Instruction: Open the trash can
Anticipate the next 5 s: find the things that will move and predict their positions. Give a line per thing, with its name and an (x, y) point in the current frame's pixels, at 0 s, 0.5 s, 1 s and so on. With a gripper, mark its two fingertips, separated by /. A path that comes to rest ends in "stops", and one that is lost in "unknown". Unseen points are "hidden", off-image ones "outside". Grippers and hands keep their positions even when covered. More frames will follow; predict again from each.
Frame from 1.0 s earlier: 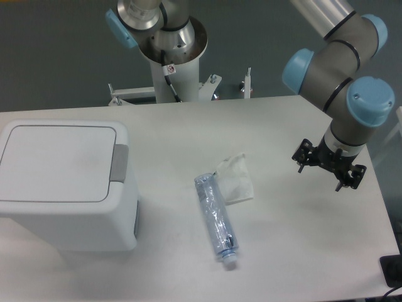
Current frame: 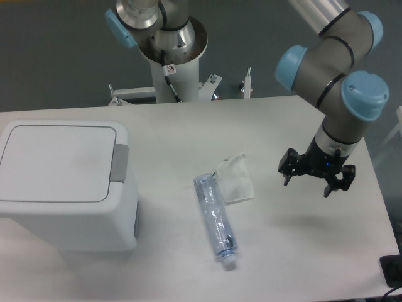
white trash can lid: (58, 163) (58, 163) (58, 163) (58, 163) (58, 163) (58, 163) (52, 160) (9, 140) (6, 145) stops
gripper: (326, 193)/(289, 182) (295, 194)/(256, 188) (234, 193)/(191, 187) (178, 176)/(132, 169) (168, 169)/(123, 161) (165, 171)/(120, 163) (169, 171)/(125, 165) (170, 172)/(125, 166) (233, 179)/(185, 176) (290, 200)/(249, 196) (327, 206)/(288, 197)

